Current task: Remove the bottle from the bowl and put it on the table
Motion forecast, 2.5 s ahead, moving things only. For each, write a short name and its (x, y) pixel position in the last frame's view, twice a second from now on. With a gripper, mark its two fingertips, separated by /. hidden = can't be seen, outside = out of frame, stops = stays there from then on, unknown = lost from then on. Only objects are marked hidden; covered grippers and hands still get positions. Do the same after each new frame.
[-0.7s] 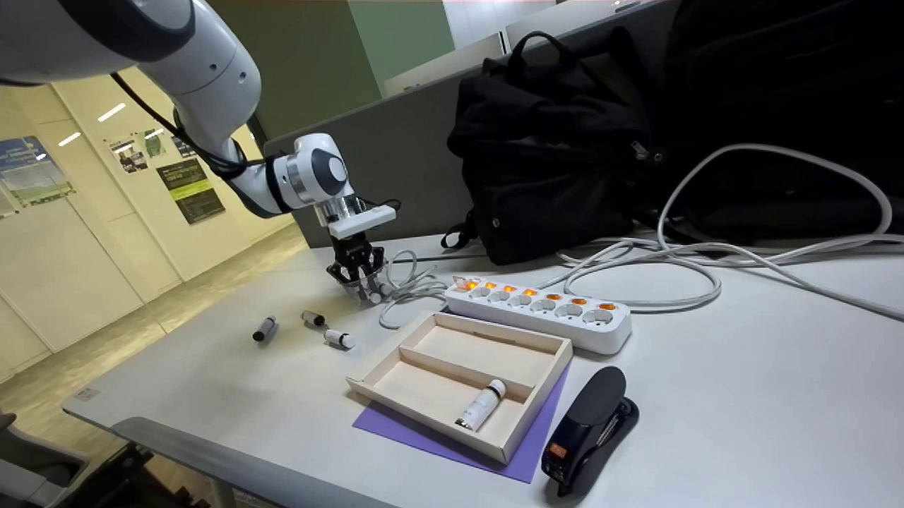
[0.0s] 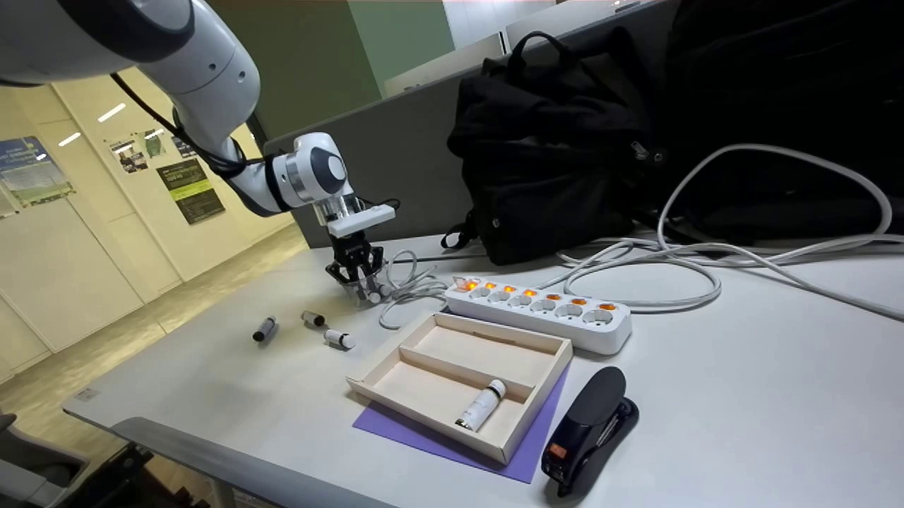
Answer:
small white bottle: (371, 295) (357, 290) (342, 284) (328, 280) (327, 288) (326, 295)
gripper: (374, 294)/(364, 298) (336, 243)/(327, 248) (325, 235)/(316, 239) (331, 279)/(323, 284) (327, 287)/(319, 293) (330, 291)/(320, 299)

